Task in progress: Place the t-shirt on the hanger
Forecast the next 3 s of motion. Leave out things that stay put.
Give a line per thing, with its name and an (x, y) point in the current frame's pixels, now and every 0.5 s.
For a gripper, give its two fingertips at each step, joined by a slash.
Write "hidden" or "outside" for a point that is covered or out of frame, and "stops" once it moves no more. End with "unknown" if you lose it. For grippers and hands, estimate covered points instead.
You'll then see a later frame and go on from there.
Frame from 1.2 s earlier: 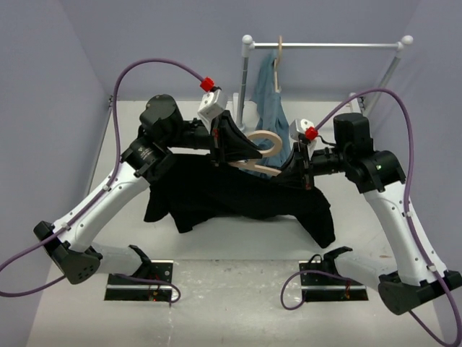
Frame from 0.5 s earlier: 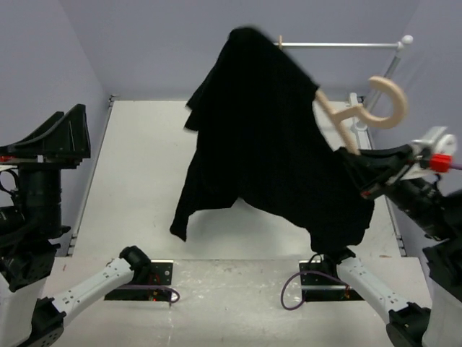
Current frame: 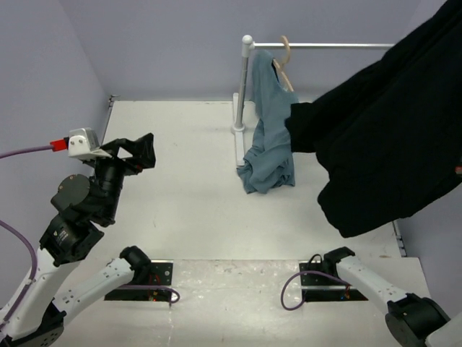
black t-shirt: (397, 130) (349, 145) (334, 160) (326, 127) (324, 133) stops
wooden hanger of black t-shirt: hidden (364, 100) (339, 106) (334, 62) (328, 73) stops
robot's left gripper: (121, 138)/(151, 133) (151, 157)/(179, 158) (160, 164)/(187, 167) (170, 165)/(197, 173) (163, 162)/(191, 169) (128, 163)/(157, 157) (122, 175)/(151, 168)
robot's right gripper: outside (357, 126)/(358, 126) (334, 124)/(335, 124) (331, 84)/(332, 84) (321, 96)/(329, 97) (339, 126)/(371, 130) (323, 174)/(351, 176)

